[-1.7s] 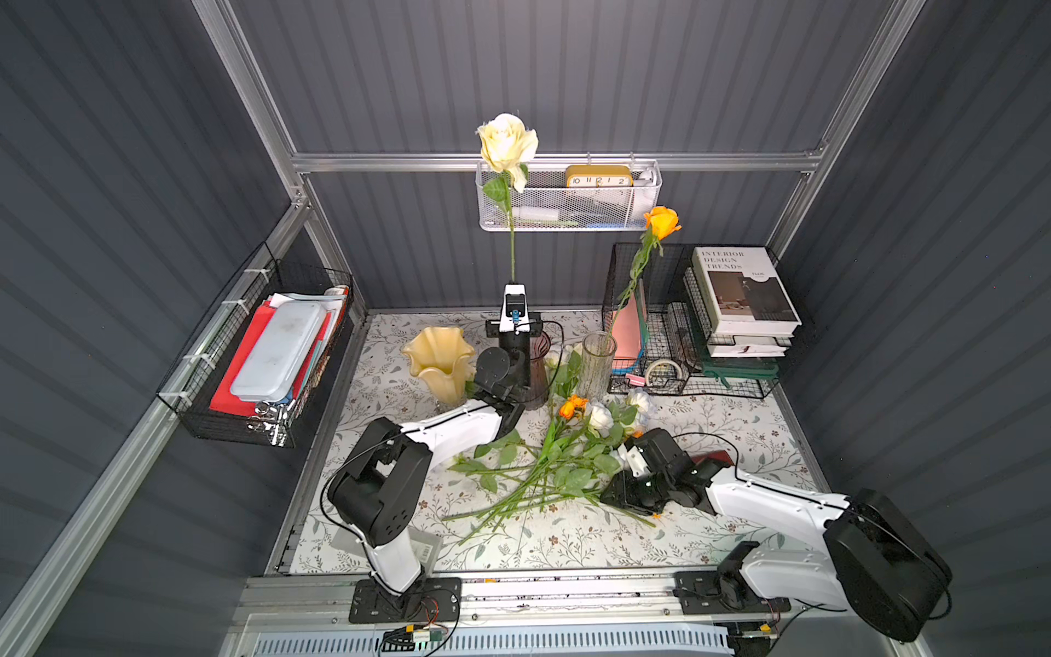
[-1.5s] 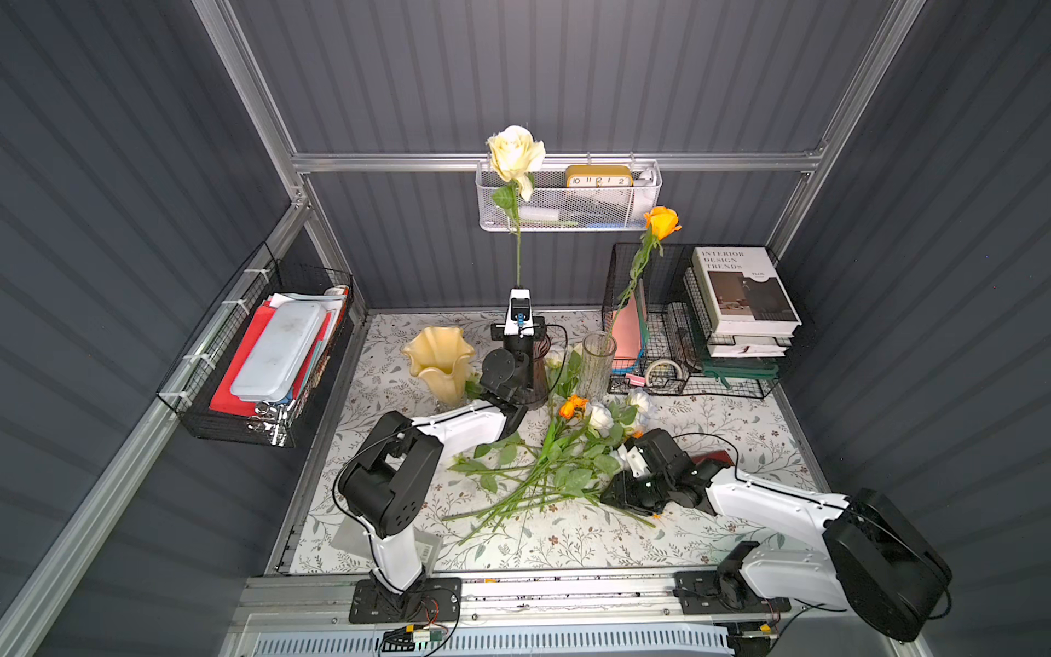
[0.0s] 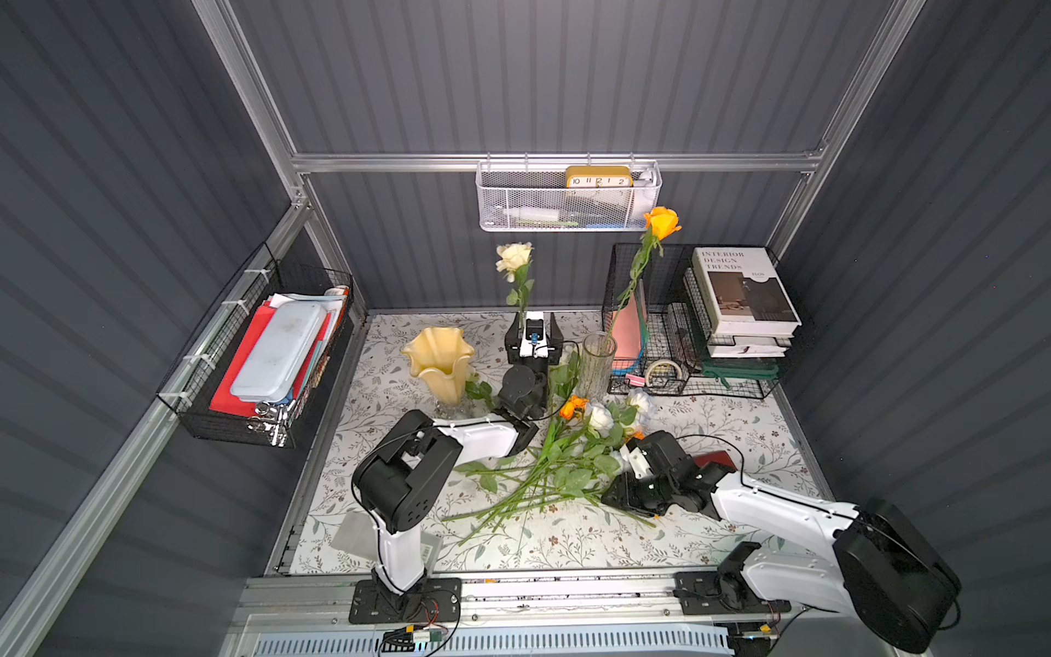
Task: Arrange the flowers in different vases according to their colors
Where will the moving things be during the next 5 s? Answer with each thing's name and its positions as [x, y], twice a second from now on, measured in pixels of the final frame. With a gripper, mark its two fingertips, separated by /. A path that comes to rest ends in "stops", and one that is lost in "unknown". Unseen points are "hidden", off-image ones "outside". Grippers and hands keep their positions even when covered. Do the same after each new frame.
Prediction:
robot's left gripper: [521, 315]/[553, 316] [509, 325]/[551, 325] [537, 413]/[564, 419] [565, 460]/[584, 469] [583, 494]/[594, 500] [566, 504]/[582, 510] [558, 496]/[573, 501] [562, 489]/[576, 494] [562, 491]/[575, 496] [566, 501]/[581, 506] [572, 491]/[591, 499]
robot's right gripper: [603, 500]/[616, 503] [606, 497]/[618, 500] [609, 495]/[622, 499] [615, 486]/[628, 490] [635, 473]/[648, 480] [634, 474]/[647, 481] [630, 475]/[643, 482] stops

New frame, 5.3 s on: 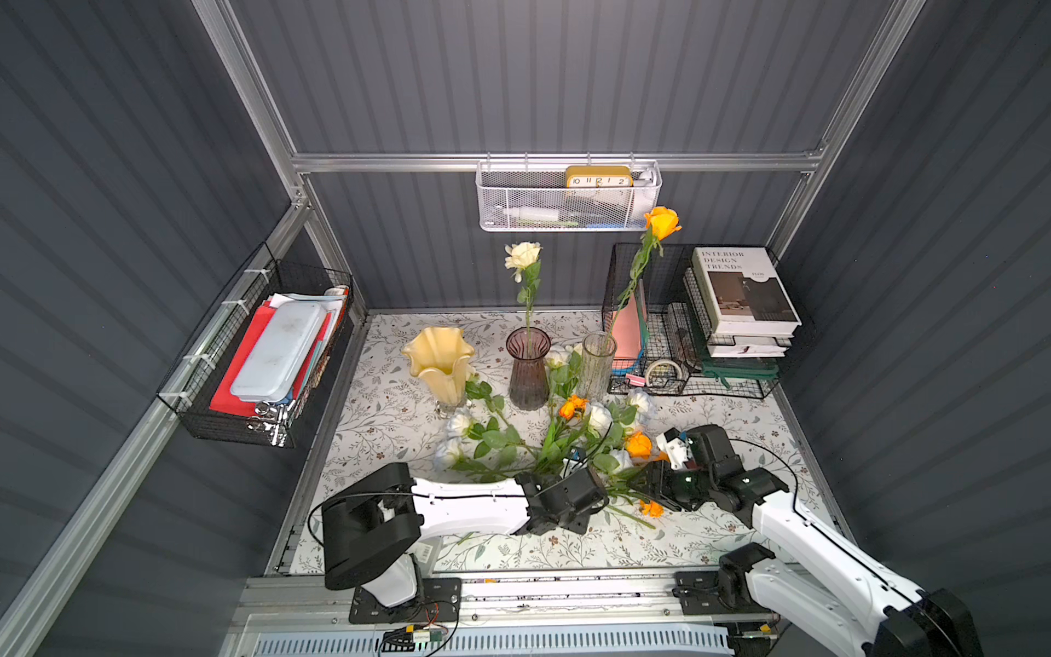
yellow rose: [594, 478] [594, 478] [594, 478] [594, 478] [594, 478] [594, 476] [592, 469] [599, 462] [631, 424] [660, 361] [677, 343]
white rose: [571, 483] [571, 483] [571, 483] [571, 483] [571, 483] [572, 482] [573, 479] [576, 470] [591, 447] [632, 407] [645, 395]
robot's left gripper: [567, 501]/[585, 508] [570, 491]/[590, 497] [559, 493]/[580, 497] [553, 488]/[577, 491] [553, 496]/[575, 500] [565, 503]/[580, 507] [585, 497]/[591, 499] [598, 480]/[600, 481] [618, 452]/[619, 453] [632, 401]/[634, 402] [644, 389]/[646, 391]
robot's right gripper: [628, 483]/[640, 490] [628, 485]/[640, 491] [628, 485]/[640, 491] [628, 486]/[640, 493] [628, 487]/[640, 494] [628, 488]/[640, 495] [635, 487]/[647, 493] [648, 482]/[661, 490] [655, 482]/[668, 491] [642, 480]/[654, 489] [635, 465]/[645, 473]

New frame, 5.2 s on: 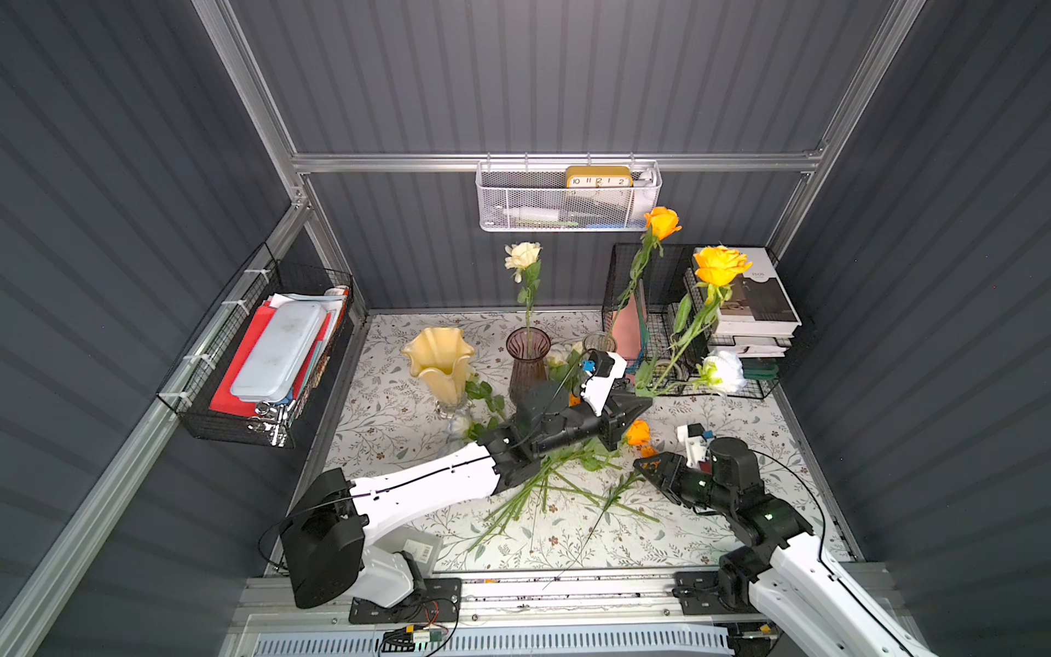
yellow rose: [683, 337] [679, 349] [670, 337] [671, 330] [676, 317] [680, 301] [684, 303] [684, 307] [687, 315] [698, 305] [736, 232]
white rose: [649, 391] [650, 401] [649, 393] [638, 396] [631, 383] [634, 361] [631, 371] [632, 364] [630, 381] [605, 433] [594, 455]
robot's left gripper: [648, 399]/[650, 401] [651, 412]/[652, 413] [637, 402]/[638, 404] [646, 405]/[646, 406] [649, 381]/[649, 383] [653, 365]/[653, 366] [654, 359]/[655, 360] [656, 362]/[657, 363] [656, 373]/[657, 375] [646, 374]/[660, 394] [613, 376]/[632, 391]
robot's right gripper: [635, 463]/[644, 471] [632, 461]/[643, 471] [626, 440]/[637, 449] [600, 448]/[607, 444] [625, 449]/[637, 449] [612, 466]/[617, 463] [608, 469]/[608, 458] [618, 450]/[634, 437] [616, 425]/[637, 414] [625, 415]/[626, 415] [642, 366]/[643, 365]

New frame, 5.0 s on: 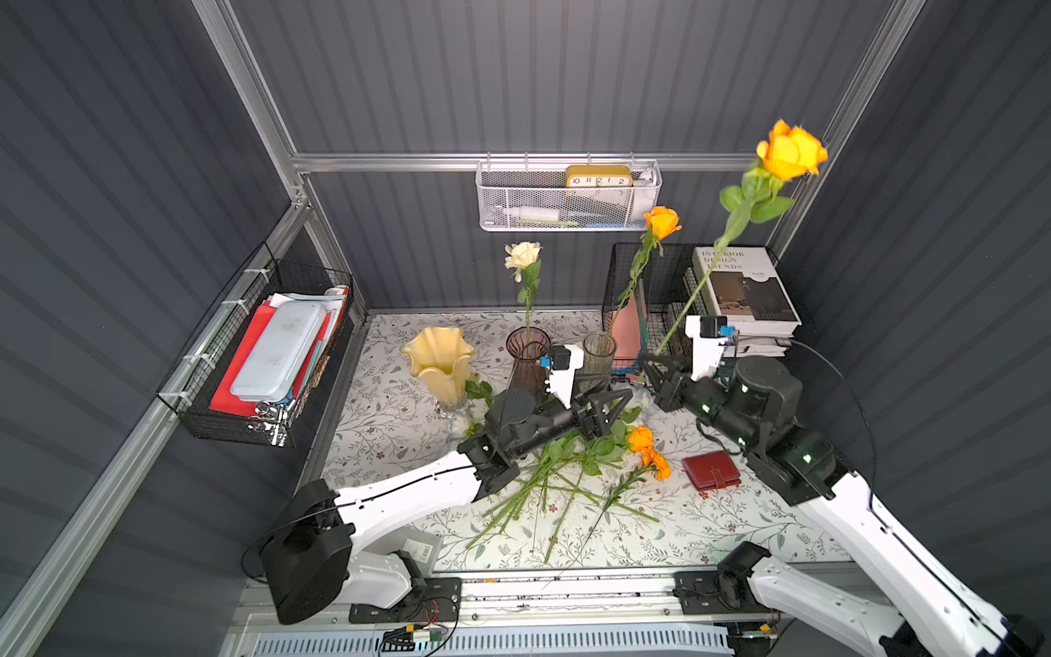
yellow rose: [739, 227] [628, 188] [604, 223] [609, 272] [613, 301] stops
white rose: [593, 457] [596, 453] [596, 453] [596, 453] [596, 453] [596, 453] [596, 453] [600, 449] [622, 411] [560, 275] [463, 190]
robot's left gripper: [609, 376]/[628, 391] [572, 377]/[593, 387] [561, 392]/[582, 400] [564, 397]/[585, 405] [594, 420]/[612, 428] [594, 458]/[612, 463] [585, 468]/[598, 471] [589, 467]/[591, 467] [605, 428]/[607, 428] [619, 346]/[620, 347] [443, 234]/[445, 234]
robot's right gripper: [640, 356]/[641, 356] [588, 315]/[589, 314] [591, 324]/[592, 323] [589, 339]/[614, 332] [627, 396]/[653, 392] [644, 432]/[670, 432] [638, 434]/[663, 434] [639, 434]/[663, 434] [649, 431]/[673, 433] [650, 439]/[674, 443] [639, 438]/[662, 441]

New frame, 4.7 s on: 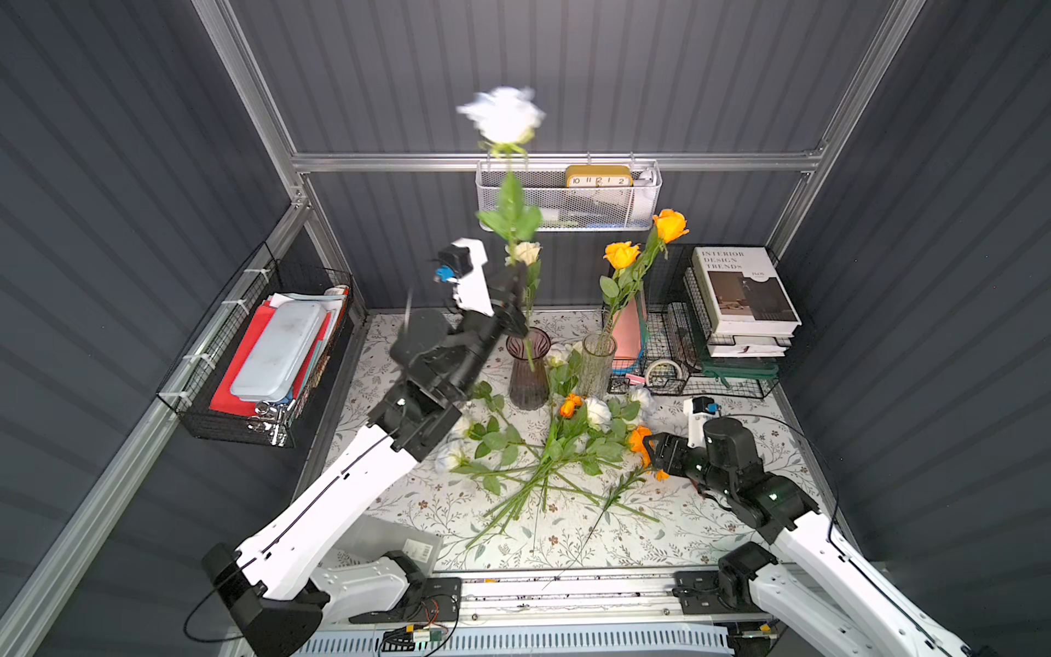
white rose: [511, 197] [431, 185] [438, 188] [489, 223] [529, 274] [543, 290] stops
robot's left gripper: [521, 264]/[523, 264] [419, 237]/[421, 237] [446, 236]/[448, 236] [510, 251]/[511, 251] [518, 282]/[534, 289] [498, 290]/[522, 293] [470, 323]/[498, 321] [508, 366]/[534, 369] [610, 461]/[633, 472] [610, 497]/[630, 506] [597, 518]/[613, 526]
robot's right gripper: [644, 440]/[668, 444] [637, 441]/[660, 445] [636, 440]/[658, 444] [635, 442]/[658, 446] [636, 442]/[658, 446] [639, 446]/[662, 450] [640, 449]/[663, 455] [640, 451]/[663, 457] [660, 452]/[683, 465] stops

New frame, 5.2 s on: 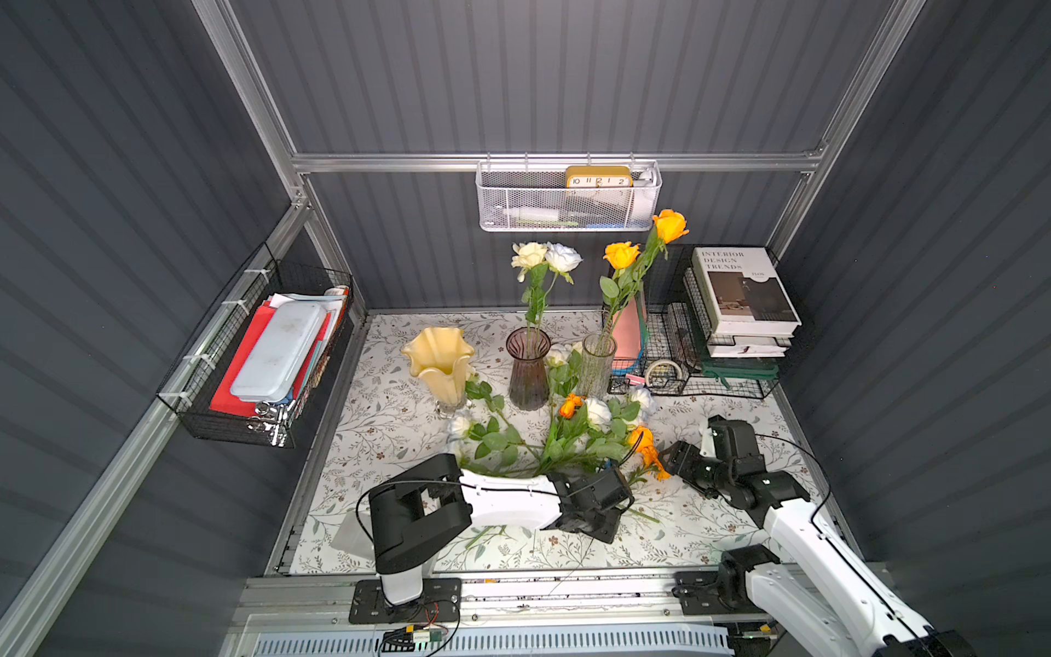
orange carnation: [631, 493] [626, 481] [639, 409] [628, 289] [606, 176] [618, 228] [614, 256] [614, 317] [636, 325] stops
robot's left gripper: [603, 520]/[612, 525] [611, 508]/[611, 508] [624, 462]/[624, 462] [615, 317]/[615, 317] [594, 232]/[595, 232] [608, 261]/[608, 261] [607, 287]/[612, 289] [591, 300]/[613, 308] [556, 294]/[586, 298] [521, 327]/[553, 326] [563, 424]/[588, 431]
robot's right gripper: [659, 456]/[681, 469] [660, 455]/[681, 468] [672, 427]/[692, 436] [657, 439]/[668, 439] [646, 442]/[658, 445] [645, 439]/[658, 443] [644, 439]/[658, 442] [645, 439]/[659, 442] [645, 438]/[659, 442] [643, 442]/[658, 448] [641, 445]/[657, 454]

